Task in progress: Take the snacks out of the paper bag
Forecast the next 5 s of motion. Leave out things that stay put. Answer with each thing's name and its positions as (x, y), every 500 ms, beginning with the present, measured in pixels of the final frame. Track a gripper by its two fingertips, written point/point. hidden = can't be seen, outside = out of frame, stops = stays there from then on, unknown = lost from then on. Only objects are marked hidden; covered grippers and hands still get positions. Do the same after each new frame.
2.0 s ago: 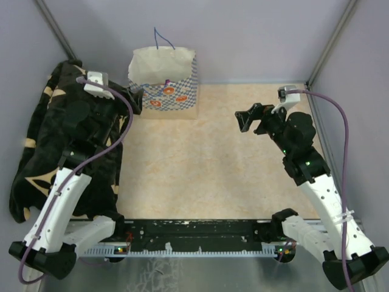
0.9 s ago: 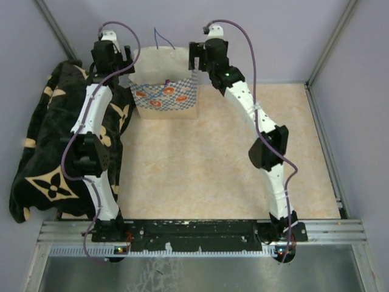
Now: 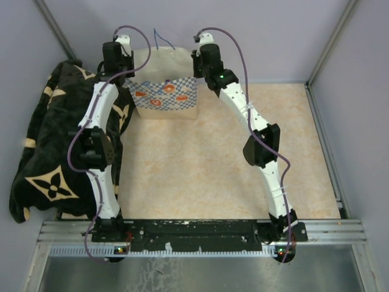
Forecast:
blue checkered paper bag: (164, 83) (167, 87) (184, 98) (190, 109) (201, 86) (199, 118) (200, 128) (202, 118) (211, 107) (219, 105) (219, 105)
purple Fox's candy packet: (171, 89) (175, 92) (195, 107) (201, 118) (213, 93) (211, 112) (214, 122) hidden hidden hidden hidden
teal Fox's candy packet: hidden hidden hidden hidden hidden (194, 122) (195, 133) hidden hidden hidden hidden
purple Fox's candy packet: hidden (154, 94) (172, 109) (177, 118) (185, 93) (187, 108) (184, 118) hidden hidden hidden hidden
robot's left gripper: (126, 68)/(132, 69) (137, 74)/(137, 74) (155, 84)/(155, 84) (159, 93)/(159, 93) (172, 68)/(172, 68) (173, 126)/(173, 126) (169, 125)/(169, 125) (174, 130)/(174, 130) (193, 125)/(198, 127) (193, 133)/(208, 149) (210, 137)/(209, 160)
robot's right gripper: (193, 68)/(196, 67) (199, 75)/(199, 75) (216, 87)/(216, 87) (226, 99)/(227, 99) (228, 68)/(228, 68) (228, 135)/(228, 135) (236, 137)/(236, 137) (238, 136)/(238, 136) (252, 117)/(255, 118) (247, 126)/(262, 136) (244, 136)/(253, 150)

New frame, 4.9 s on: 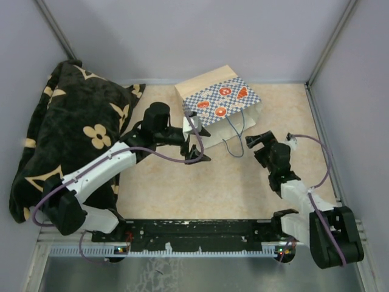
robot's left gripper: (210, 136)/(211, 159) (204, 133)/(203, 153) (213, 117)/(221, 137) (221, 110)/(228, 130) (220, 119)/(222, 140) (233, 107)/(237, 126) (243, 102)/(243, 102) (241, 95)/(241, 95) (238, 92)/(238, 92) (237, 92)/(237, 92) (233, 88)/(233, 88)
robot's right gripper: (248, 137)/(257, 150) (231, 134)/(235, 146) (255, 122)/(261, 135) (266, 132)/(274, 146) (263, 135)/(272, 150) (258, 134)/(266, 148) (253, 129)/(259, 143) (226, 112)/(229, 124) (220, 102)/(222, 113) (217, 94)/(220, 105) (217, 103)/(217, 103)

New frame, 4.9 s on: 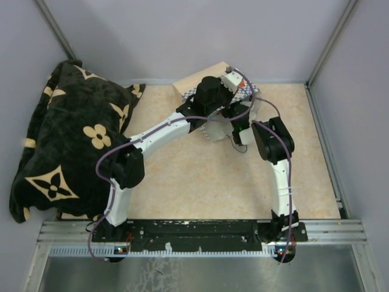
purple Fox's candy packet: hidden hidden hidden hidden (226, 98) (234, 115) (265, 125) (290, 133) (292, 145) (297, 147) (294, 143)
teal Fox's candy packet: (213, 111) (212, 111) (212, 111) (210, 108) (210, 109) (210, 108) (208, 109) (205, 110) stops
purple Fox's candy packet: hidden hidden hidden hidden (208, 102) (207, 101) (205, 102) (201, 102) (198, 102) stops
robot's left gripper: (234, 90)/(234, 90) (225, 85)/(225, 85) (218, 78)/(218, 78) (215, 77)/(215, 77) (212, 79)/(212, 79) (209, 83)/(209, 83) (205, 83)/(205, 83) (197, 85)/(197, 85) (194, 83)/(194, 83) stops
robot's right gripper: (216, 98)/(216, 98) (221, 113)/(221, 113) (207, 106)/(221, 113) (205, 96)/(219, 100) (222, 104)/(223, 105) (230, 123)/(230, 123) (255, 141)/(256, 141) (291, 133)/(291, 133) (296, 137)/(296, 138) (299, 141)/(299, 141) (299, 140)/(299, 140)

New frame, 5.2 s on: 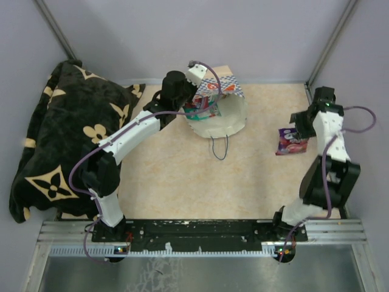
purple Fox's candy packet: (292, 141) (291, 135) (291, 135) (288, 128) (286, 124) (283, 121) stops
robot's right gripper: (292, 125)/(295, 136) (293, 108)/(303, 123) (291, 134)/(300, 147) (289, 126)/(296, 140) (285, 117)/(290, 132) (279, 103)/(290, 121) (252, 135)/(267, 147) (235, 144)/(252, 151) (215, 142)/(228, 147) (201, 106)/(211, 114) (198, 109)/(210, 115)

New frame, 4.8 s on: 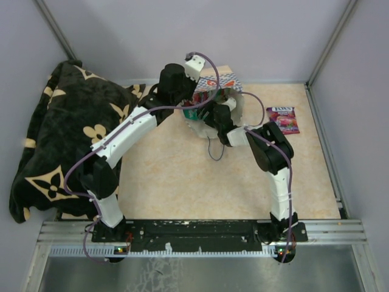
blue checkered paper bag: (211, 102) (210, 97) (210, 97) (211, 98) (212, 98) (209, 101) (206, 103) stops
teal Fox's candy packet: (201, 109) (200, 104) (199, 104) (201, 106) (202, 109) (210, 130) (238, 156) (269, 164) (253, 175) stops
purple Fox's candy packet: (195, 99) (193, 96) (193, 95) (194, 96) (195, 97) (195, 104) (193, 109) stops
green and orange snack packet: (216, 96) (212, 91) (210, 90) (212, 91) (212, 91) (211, 95) (210, 97) stops
robot's left gripper: (193, 83)/(193, 83) (195, 82)/(195, 82) (195, 82)/(195, 82) (196, 83)/(196, 83) (196, 84)/(196, 84) (190, 83)/(190, 83) (183, 78)/(183, 78) (180, 80)/(180, 80) stops
robot's right gripper: (198, 110)/(209, 117) (196, 101)/(209, 105) (196, 103)/(208, 105) (205, 106)/(215, 112) (207, 109)/(208, 109) (206, 122)/(206, 123) (237, 147)/(238, 147) (271, 152)/(272, 152) (230, 150)/(253, 148) (245, 159)/(255, 162) (247, 167)/(264, 170)

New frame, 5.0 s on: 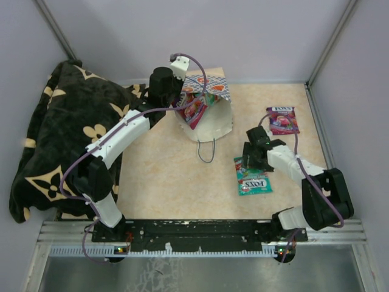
teal Fox's candy packet: (253, 175) (252, 175) (249, 170) (246, 168) (246, 167) (246, 167) (246, 167) (245, 167) (241, 167) stops
robot's right gripper: (246, 167)/(264, 170) (239, 170)/(261, 170) (247, 159)/(262, 174) (257, 126)/(267, 146) (234, 156)/(255, 151) (234, 172)/(251, 162) (232, 172)/(251, 165) (230, 160)/(250, 167) (235, 144)/(246, 162) (242, 129)/(264, 135) (233, 145)/(255, 146)

